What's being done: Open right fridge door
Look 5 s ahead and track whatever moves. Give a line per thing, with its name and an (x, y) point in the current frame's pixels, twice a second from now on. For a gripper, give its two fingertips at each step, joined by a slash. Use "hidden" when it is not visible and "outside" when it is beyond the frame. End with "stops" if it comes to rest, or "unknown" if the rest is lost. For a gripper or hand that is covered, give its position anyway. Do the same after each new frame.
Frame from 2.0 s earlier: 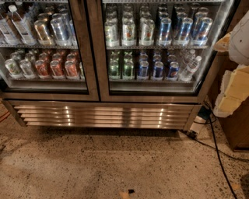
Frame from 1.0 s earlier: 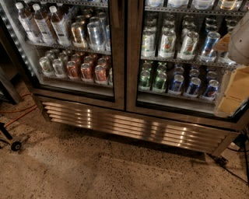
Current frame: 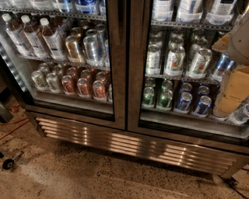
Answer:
robot gripper: (213, 47)/(219, 114) (213, 47)/(219, 114) (206, 49)/(212, 115) (195, 51)/(201, 115) (206, 58)/(218, 116) (203, 61)/(219, 114) (197, 66)/(209, 120) (188, 72)/(193, 131) (186, 74)/(188, 134) (180, 77)/(192, 135) (175, 79)/(196, 135)

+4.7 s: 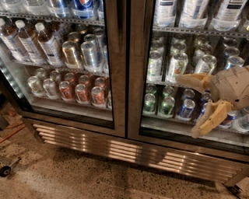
robot gripper: (177, 79)/(194, 135) (175, 79)/(196, 134) (173, 79)/(191, 133) (172, 82)/(185, 142) (173, 80)/(181, 147) (175, 74)/(176, 150) (175, 72)/(174, 150) (177, 67)/(174, 143) (180, 46)/(175, 123) (182, 26)/(177, 107) (181, 31)/(177, 105)

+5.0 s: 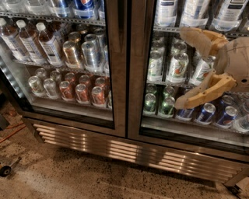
steel-framed glass fridge door: (191, 75) (191, 75) (191, 75) (191, 75) (191, 75) (191, 75) (191, 75) (191, 75) (191, 75) (194, 76) (202, 79)
robot gripper: (181, 31)/(177, 105) (181, 35)/(177, 105) (169, 33)/(162, 101) (157, 30)/(148, 98) (154, 29)/(146, 97) (156, 28)/(145, 82) (156, 27)/(144, 79) (158, 27)/(143, 81) (158, 24)/(139, 75) (159, 21)/(136, 68) (165, 21)/(137, 66)

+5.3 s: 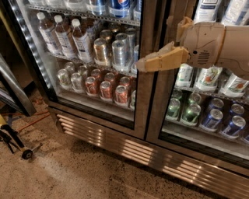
steel-framed glass fridge door: (208, 82) (208, 82) (208, 82) (207, 81) (203, 79) (196, 76) (181, 70) (149, 63) stops
robot gripper: (170, 21)/(138, 65) (170, 20)/(141, 55) (170, 20)/(144, 45) (167, 21)/(145, 38) (161, 22)/(144, 38) (152, 26)/(142, 39) (139, 37)/(138, 41) (140, 37)/(139, 41) (140, 38)/(139, 42) (139, 58)/(138, 61) (135, 72)/(133, 75)

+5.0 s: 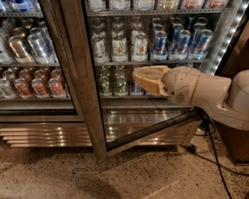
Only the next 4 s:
steel-framed glass fridge door: (149, 64) (149, 64) (150, 65) (151, 65) (152, 65) (153, 64) (154, 62) (174, 62) (223, 65)
robot gripper: (135, 72)/(133, 75) (132, 84)/(131, 88) (134, 92)/(133, 96) (135, 98)/(133, 102) (128, 104)/(127, 108) (124, 124)/(123, 129) (123, 131)/(122, 135) stops

